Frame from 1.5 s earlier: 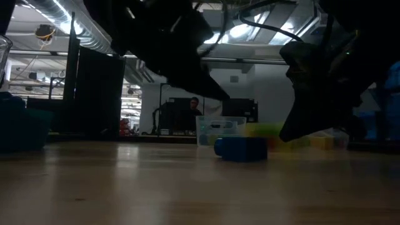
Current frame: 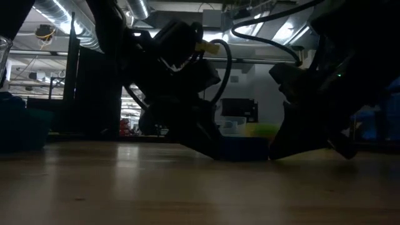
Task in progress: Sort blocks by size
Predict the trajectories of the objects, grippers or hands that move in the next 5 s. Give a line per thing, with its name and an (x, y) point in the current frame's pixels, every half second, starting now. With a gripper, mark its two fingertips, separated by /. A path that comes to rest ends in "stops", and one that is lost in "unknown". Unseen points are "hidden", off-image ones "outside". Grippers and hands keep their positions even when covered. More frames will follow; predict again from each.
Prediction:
blue toy block: (242, 149) (249, 145) (255, 141) (259, 141) stops
robot's left gripper: (227, 153)/(218, 159) (232, 148)/(226, 152) (234, 147)/(228, 151) (258, 118)/(251, 123) (255, 123)/(249, 127) (245, 105)/(246, 101) (234, 135)/(240, 132) (232, 147)/(237, 146) (245, 145)/(252, 144) stops
robot's right gripper: (264, 157)/(265, 158) (261, 154)/(261, 154) (262, 155)/(262, 155) (270, 163)/(270, 164) (278, 167)/(278, 168) (278, 167)/(278, 168) (275, 165)/(275, 166) (303, 157)/(304, 157) (277, 157)/(278, 158) stops

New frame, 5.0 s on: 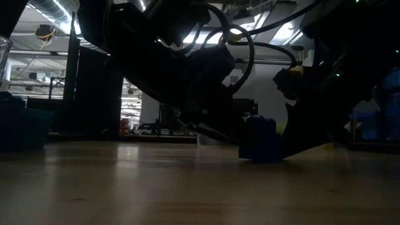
blue toy block: (261, 140) (260, 139) (259, 139) (256, 141) (253, 142) (248, 142) (246, 142) (246, 142) (227, 104) (111, 57) (19, 59)
robot's left gripper: (245, 145)/(253, 144) (244, 146)/(252, 145) (244, 146)/(254, 143) (234, 157)/(247, 154) (234, 155)/(248, 150) (234, 152)/(247, 150) (226, 153)/(234, 157) (240, 143)/(248, 145) (243, 128)/(246, 128) (117, 58)/(112, 52) outside
robot's right gripper: (276, 160)/(277, 160) (273, 158)/(273, 159) (272, 157)/(272, 157) (273, 158)/(273, 158) (264, 149)/(265, 150) (270, 156)/(271, 157) (273, 155)/(273, 156) (269, 152)/(270, 152) (269, 129)/(269, 130) (286, 27)/(286, 28) outside

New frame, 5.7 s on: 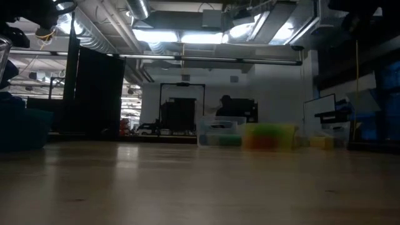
robot's left gripper: outside outside (4, 77)/outside (86, 41)/(84, 36) (118, 21)/(111, 8) (127, 50)/(122, 41) (109, 44)/(103, 34) (110, 63)/(104, 53) stops
robot's right gripper: (332, 4)/(331, 5) (332, 6)/(332, 8) outside (338, 25)/(338, 26) (337, 41)/(336, 42) (338, 44)/(337, 44) (337, 43)/(337, 44) (336, 37)/(336, 38) (326, 42)/(326, 43) (327, 54)/(326, 54) (323, 54)/(322, 55)

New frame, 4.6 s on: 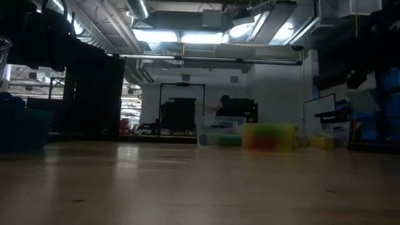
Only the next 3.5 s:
robot's right gripper: (328, 53)/(327, 54) (320, 56)/(320, 56) (316, 59)/(315, 59) (315, 71)/(315, 71) stops

